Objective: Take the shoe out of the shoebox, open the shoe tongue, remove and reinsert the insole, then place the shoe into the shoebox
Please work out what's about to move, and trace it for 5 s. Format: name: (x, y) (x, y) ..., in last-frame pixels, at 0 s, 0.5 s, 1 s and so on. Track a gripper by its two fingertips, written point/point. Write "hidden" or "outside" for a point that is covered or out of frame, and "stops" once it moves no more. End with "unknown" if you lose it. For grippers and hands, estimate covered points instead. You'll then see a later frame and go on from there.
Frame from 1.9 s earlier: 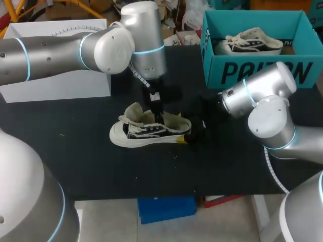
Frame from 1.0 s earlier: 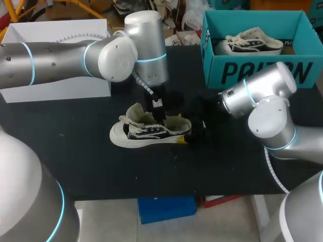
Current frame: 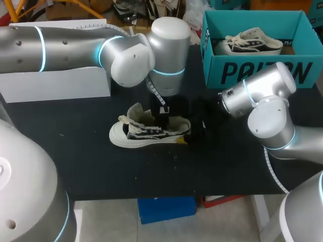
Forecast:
blue and white insole: hidden hidden hidden hidden hidden (153, 128) (155, 124) (158, 124) (160, 122) (163, 121) (166, 119)
robot's left gripper: (157, 135)/(158, 139) (153, 134)/(153, 138) (150, 128)/(151, 134) (150, 126)/(151, 131) (152, 131)/(152, 132) (152, 130)/(153, 130) (152, 124)/(152, 124) (158, 115)/(159, 124) (166, 115)/(166, 123) (173, 114)/(173, 121) (177, 116)/(177, 118)

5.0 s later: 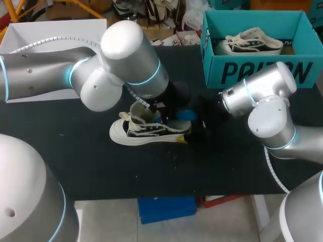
blue and white insole: (166, 119) (175, 112) (188, 96) (186, 95) (185, 93) (183, 90) (178, 90) (178, 84) (181, 73) (182, 69) (182, 69)
robot's left gripper: (177, 116)/(177, 118) (186, 110)/(185, 112) (199, 90)/(199, 92) (195, 85)/(195, 87) (192, 85)/(192, 86) (187, 76)/(187, 77) (175, 74)/(175, 75) (173, 69)/(173, 70) (177, 55)/(177, 57) stops
robot's right gripper: (176, 140)/(174, 124) (177, 140)/(175, 124) (176, 140)/(175, 124) (176, 140)/(175, 124) (176, 140)/(175, 124) (176, 140)/(175, 124) (176, 140)/(175, 124) (176, 140)/(175, 124) (176, 140)/(175, 124) (180, 141)/(179, 122) (192, 136)/(190, 116)

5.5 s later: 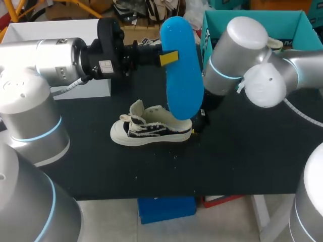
robot's right gripper: (193, 132)/(190, 112) (190, 129)/(187, 109) (187, 130)/(184, 110) (184, 129)/(182, 109) (185, 127)/(181, 108) (187, 129)/(184, 110) (190, 132)/(187, 114) (188, 136)/(186, 117) (189, 137)/(187, 119) (193, 132)/(190, 113) (188, 127)/(185, 107)

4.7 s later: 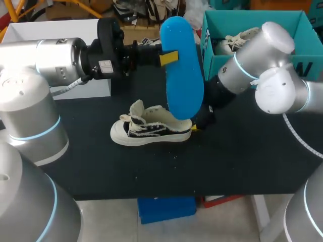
black and white canvas sneaker: (150, 128) (150, 128) (150, 128) (150, 128) (150, 127) (153, 122) (161, 110) (172, 98) (172, 99) (174, 101) (177, 104)
robot's right gripper: (192, 130)/(189, 110) (185, 125)/(181, 105) (175, 122)/(171, 102) (165, 122)/(161, 104) (161, 118)/(160, 111) (161, 115)/(160, 115) (172, 98)/(172, 98) (180, 92)/(180, 92) (181, 95)/(182, 95) (181, 100)/(181, 100) (186, 109)/(186, 109)

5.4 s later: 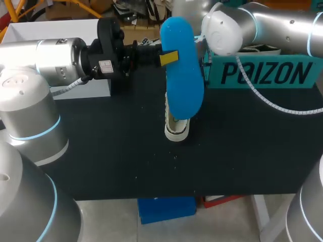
blue and white insole: (182, 69) (182, 69) (182, 69) (182, 69) (182, 69) (182, 68) (183, 67) (185, 68) (189, 72) (190, 76) (184, 89)
robot's left gripper: (178, 53)/(177, 54) (178, 53)/(177, 54) (178, 53)/(177, 54) (178, 53)/(177, 54) (178, 53)/(177, 54) (178, 53)/(177, 54) (179, 54)/(179, 55) (185, 64)/(186, 66) (188, 71)/(188, 74) (193, 77)/(193, 80) (187, 99)/(186, 101)
robot's right gripper: (180, 106)/(192, 107) (181, 88)/(204, 95) (186, 83)/(207, 93) (191, 78)/(209, 92) (198, 72)/(209, 90) (201, 70)/(208, 89) stops

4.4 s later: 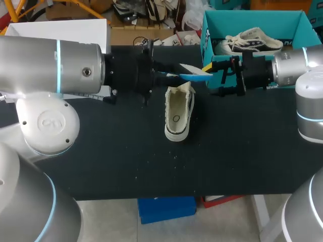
blue and white insole: (191, 73) (186, 87) (181, 96) (184, 99) (187, 105) (183, 103) (182, 96) (182, 91) stops
robot's left gripper: (191, 73)/(191, 76) (189, 94)/(188, 96) (183, 106)/(182, 108) (186, 110)/(186, 112) (188, 120)/(187, 121) (184, 119)/(184, 120) (183, 110)/(183, 111) (183, 105)/(183, 106) stops
robot's right gripper: (202, 72)/(208, 91) (202, 72)/(208, 91) (202, 72)/(208, 91) (202, 72)/(207, 91) (202, 72)/(208, 91) (202, 72)/(208, 91) (202, 72)/(208, 91) (201, 73)/(206, 91) (192, 78)/(195, 95) (184, 80)/(186, 96) (181, 86)/(181, 89)

